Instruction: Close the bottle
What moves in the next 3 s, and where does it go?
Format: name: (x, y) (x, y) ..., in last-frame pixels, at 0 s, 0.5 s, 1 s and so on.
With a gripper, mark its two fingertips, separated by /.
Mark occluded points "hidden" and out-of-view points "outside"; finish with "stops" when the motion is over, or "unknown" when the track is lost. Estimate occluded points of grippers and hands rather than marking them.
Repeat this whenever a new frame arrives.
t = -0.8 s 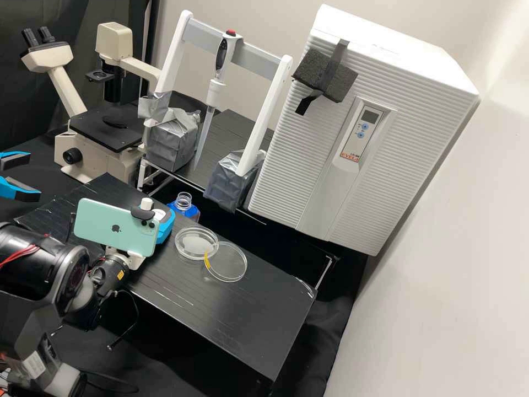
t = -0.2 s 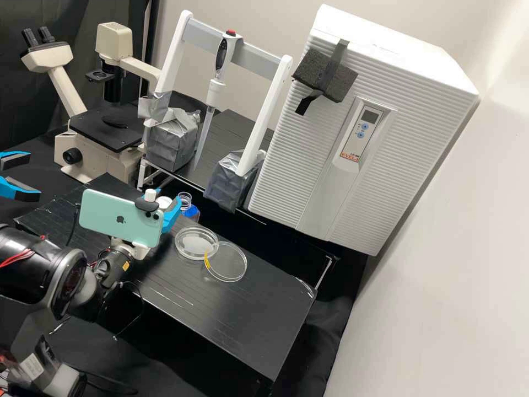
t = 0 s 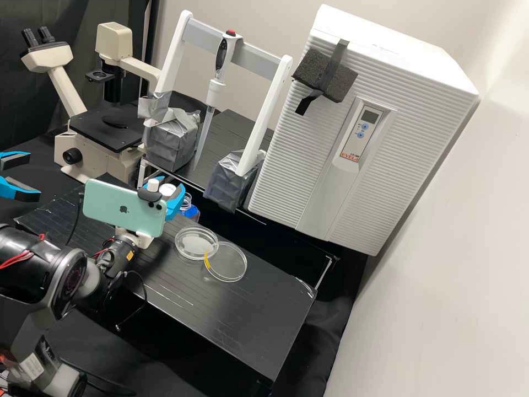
white bottle cap: (168, 191) (176, 184) (181, 186) (184, 187) stops
robot's right gripper: (181, 187)/(161, 180) (190, 183)/(171, 176) (194, 182)/(176, 176) (201, 184)/(183, 178) (199, 186)/(181, 179) (198, 187)/(180, 181) (217, 201)/(151, 178)

